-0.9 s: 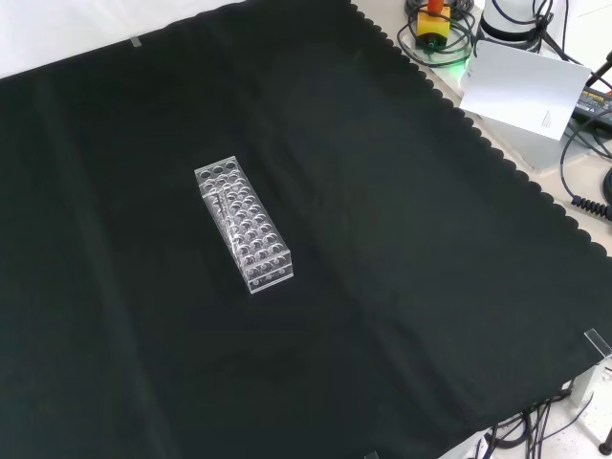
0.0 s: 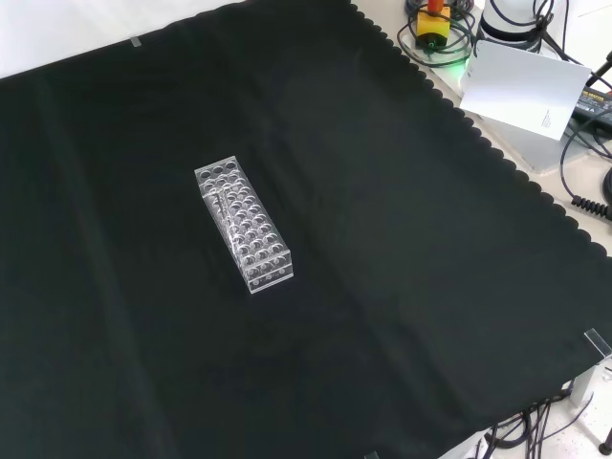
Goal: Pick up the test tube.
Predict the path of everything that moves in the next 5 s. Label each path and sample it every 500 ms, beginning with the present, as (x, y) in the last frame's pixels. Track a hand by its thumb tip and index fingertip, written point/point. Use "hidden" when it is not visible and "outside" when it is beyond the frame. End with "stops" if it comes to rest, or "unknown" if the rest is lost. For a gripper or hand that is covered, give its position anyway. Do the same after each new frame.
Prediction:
white five-fingered robot hand: outside outside (310, 25)/(226, 10) (288, 65)/(201, 59) (268, 116)/(189, 117) (250, 158)/(180, 164) (236, 183)/(173, 195) (233, 192)/(176, 207) (239, 196)/(196, 208) (236, 201)/(210, 206) (234, 204)/(216, 206)

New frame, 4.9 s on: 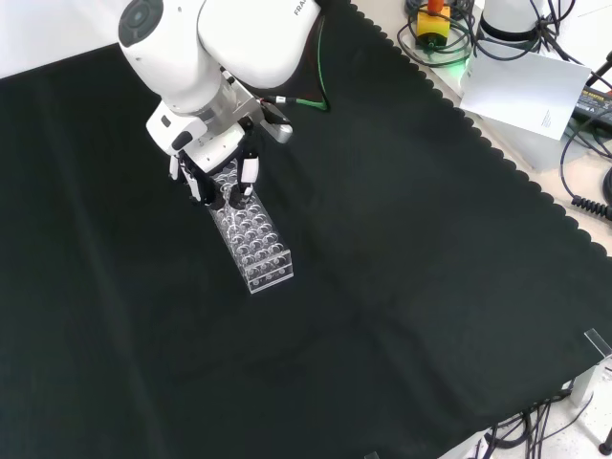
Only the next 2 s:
clear glass test tube: (231, 218) (225, 218) (224, 216) (218, 198) (213, 181)
white five-fingered robot hand: (235, 205)/(217, 206) (231, 204)/(210, 207) (230, 203)/(209, 206) (226, 183)/(207, 186) (222, 164)/(204, 166)

